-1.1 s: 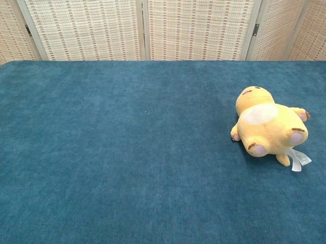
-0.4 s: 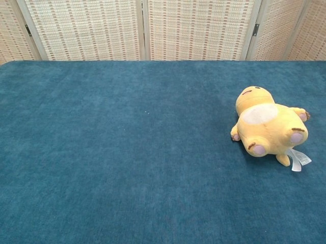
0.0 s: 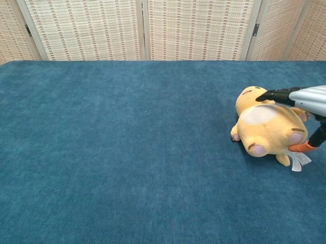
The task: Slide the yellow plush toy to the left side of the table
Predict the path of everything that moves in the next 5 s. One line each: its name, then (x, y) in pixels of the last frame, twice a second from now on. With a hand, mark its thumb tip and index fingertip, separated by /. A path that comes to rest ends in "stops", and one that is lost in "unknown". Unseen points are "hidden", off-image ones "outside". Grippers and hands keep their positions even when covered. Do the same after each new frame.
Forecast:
yellow plush toy: (269, 125) (236, 126) (162, 143) (139, 164) (139, 163) (139, 163) (138, 164) (136, 167) (134, 168) (83, 148) (25, 158)
left robot hand: outside outside outside outside outside (69, 179)/(118, 111) (82, 185)/(130, 123) (104, 194)/(150, 142) (119, 182)/(148, 145) (68, 158)/(94, 122) (6, 168)/(34, 128)
right robot hand: (288, 148)/(256, 100) (245, 141)/(220, 111) (175, 161)/(142, 125) (172, 181)/(129, 133) outside outside outside outside outside outside outside

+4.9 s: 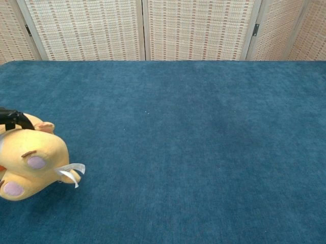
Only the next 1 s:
yellow plush toy: (26, 155) (20, 170) (18, 174)
left robot hand: (7, 166)/(35, 130) (0, 175)/(30, 120) outside

